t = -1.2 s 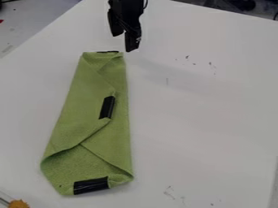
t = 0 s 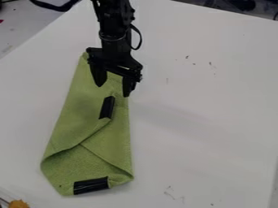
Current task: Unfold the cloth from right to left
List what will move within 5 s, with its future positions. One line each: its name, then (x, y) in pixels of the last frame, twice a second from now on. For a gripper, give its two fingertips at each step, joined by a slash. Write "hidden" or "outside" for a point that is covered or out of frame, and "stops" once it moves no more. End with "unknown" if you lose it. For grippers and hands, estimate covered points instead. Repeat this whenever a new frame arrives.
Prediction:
green cloth with black taped corners: (91, 128) (91, 128) (91, 128) (91, 128) (90, 127) (86, 123) (76, 114) (65, 105) (58, 99) (53, 99) (48, 99)
black robot gripper: (99, 86)/(126, 96) (99, 90)/(125, 100) (98, 94)/(123, 103) (97, 99)/(122, 107) (102, 102)/(114, 105) (99, 93)/(104, 94) (77, 76)/(82, 76) (41, 66)/(46, 66) (24, 74)/(28, 74) (18, 73)/(21, 72) (11, 72)/(15, 71)

